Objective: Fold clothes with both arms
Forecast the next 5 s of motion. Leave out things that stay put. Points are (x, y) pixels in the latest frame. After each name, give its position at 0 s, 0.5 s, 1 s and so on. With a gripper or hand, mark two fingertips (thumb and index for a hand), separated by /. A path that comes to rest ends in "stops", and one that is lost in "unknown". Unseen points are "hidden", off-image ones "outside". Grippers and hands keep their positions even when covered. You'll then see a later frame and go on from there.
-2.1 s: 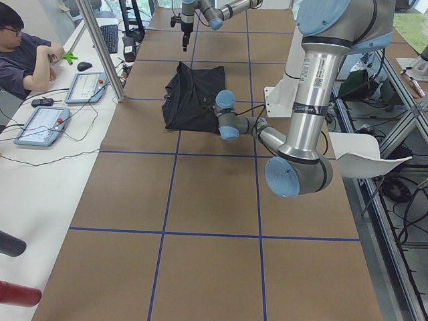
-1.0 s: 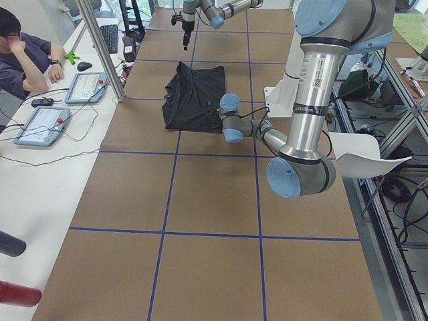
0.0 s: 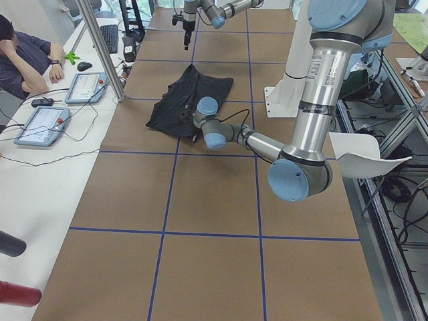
black shirt: (189, 103) (182, 107) (175, 111) stops
robot's left gripper: (192, 139)/(192, 138) (153, 147)/(153, 147) (133, 142)/(133, 141) (122, 137)/(127, 132) (119, 134)/(131, 123) (123, 138)/(134, 126) (127, 143)/(138, 130) (131, 145)/(141, 132) (133, 147)/(143, 134) stops
robot's right gripper: (186, 50)/(188, 44) (186, 50)/(188, 44) (186, 50)/(188, 44) (186, 51)/(188, 44) (187, 55)/(190, 49) (188, 66)/(193, 61) (185, 81)/(191, 77) (190, 87)/(196, 83) (193, 89)/(198, 85) stops

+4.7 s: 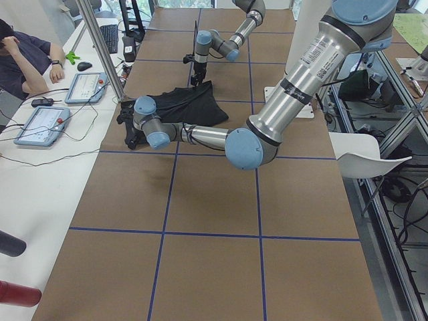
black shirt: (174, 113) (174, 113) (175, 112) (182, 110) (196, 106) (206, 104) stops
robot's right gripper: (194, 90)/(199, 86) (195, 91)/(199, 88) (197, 89)/(197, 89) (207, 88)/(207, 88) (230, 85)/(230, 85) (237, 82)/(237, 82) (233, 78)/(234, 75) (241, 82)/(240, 74) (241, 91)/(237, 81) (235, 95)/(231, 85) (233, 98)/(229, 87)

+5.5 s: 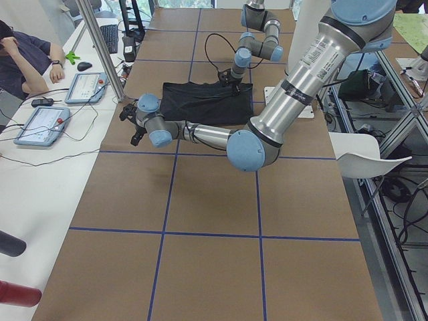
robot's right gripper: (233, 95)/(228, 85) (232, 92)/(229, 84) (233, 86)/(232, 84) (236, 88)/(234, 84) (240, 91)/(236, 84) (239, 92)/(236, 85) (237, 89)/(237, 88) (236, 87)/(236, 87) (238, 80)/(238, 80) (242, 78)/(242, 78) (238, 78)/(236, 70)

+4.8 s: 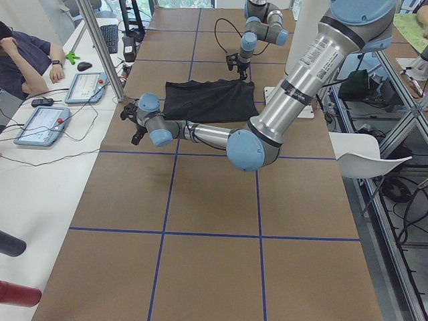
human hand on the left: (8, 42)/(15, 39) (8, 42)/(16, 40) (8, 42)/(16, 40) (9, 41)/(16, 37) (12, 38)/(15, 30) (24, 40)/(31, 37) (35, 43)/(46, 44) (33, 43)/(43, 44) (30, 45)/(38, 44) (26, 47)/(33, 45) (23, 42)/(24, 36)
human hand on the right: (50, 76)/(53, 83) (50, 76)/(53, 83) (50, 76)/(53, 83) (50, 76)/(53, 83) (50, 76)/(53, 83) (40, 57)/(40, 58) (30, 40)/(27, 36) (29, 40)/(27, 38) (29, 41)/(26, 41) (28, 41)/(25, 45) (27, 41)/(24, 44)
robot's left gripper: (137, 143)/(146, 130) (148, 137)/(156, 123) (189, 127)/(193, 111) (226, 120)/(226, 104) (249, 118)/(244, 104) (254, 118)/(248, 106) (258, 120)/(252, 108) (257, 118)/(253, 109) (256, 114)/(254, 111) stops
robot's right gripper: (241, 80)/(239, 74) (232, 74)/(230, 63) (230, 71)/(230, 62) (231, 64)/(232, 58) (231, 62)/(232, 57) (231, 63)/(233, 57) (232, 63)/(233, 57) (232, 63)/(233, 57) (232, 63)/(233, 58) (234, 69)/(235, 64) (235, 79)/(238, 74)

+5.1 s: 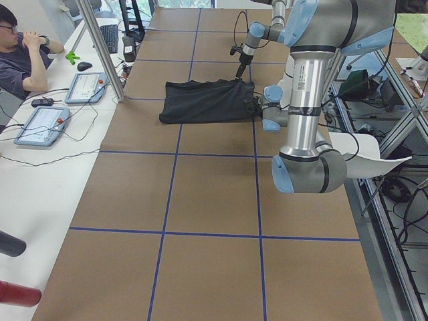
black shirt: (210, 102) (210, 102) (210, 102) (210, 102) (211, 101) (216, 99) (221, 96) (222, 95) (215, 96) (209, 98) (206, 98)
robot's left gripper: (256, 112)/(255, 111) (256, 111)/(255, 110) (256, 110)/(255, 110) (256, 110)/(256, 110) (256, 109)/(256, 108) (257, 105)/(257, 105) (261, 99)/(261, 98) (260, 89)/(260, 89) (240, 81)/(240, 80) (221, 84)/(220, 83) (204, 92)/(204, 92)
robot's right gripper: (236, 81)/(239, 76) (237, 86)/(240, 80) (237, 86)/(240, 82) (238, 85)/(238, 85) (238, 85)/(238, 85) (239, 83)/(239, 82) (248, 75)/(248, 75) (247, 65)/(247, 64) (234, 65)/(234, 64) (221, 66)/(221, 66) (209, 69)/(209, 69)

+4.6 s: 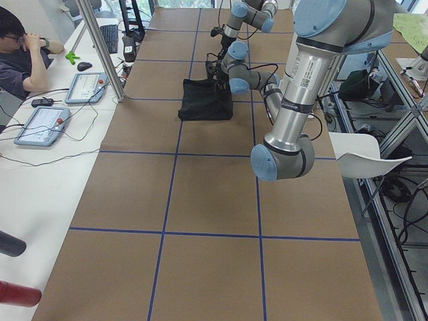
black shirt: (208, 98) (206, 98) (204, 98) (202, 98) (200, 97) stops
robot's left gripper: (218, 84)/(218, 84) (203, 93)/(203, 93) (195, 100)/(195, 100) (193, 104)/(193, 103) (191, 108)/(191, 98) (189, 108)/(190, 93) (189, 108)/(190, 94) (189, 108)/(190, 93) (190, 107)/(191, 92) stops
robot's right gripper: (220, 67)/(220, 66) (208, 69)/(208, 69) (198, 73)/(199, 72) (189, 75)/(189, 75) (183, 76)/(184, 74) (187, 77)/(192, 70) (208, 90)/(210, 85) (206, 88)/(206, 88) (198, 90)/(198, 90) (181, 88)/(181, 88) (165, 82)/(165, 82)

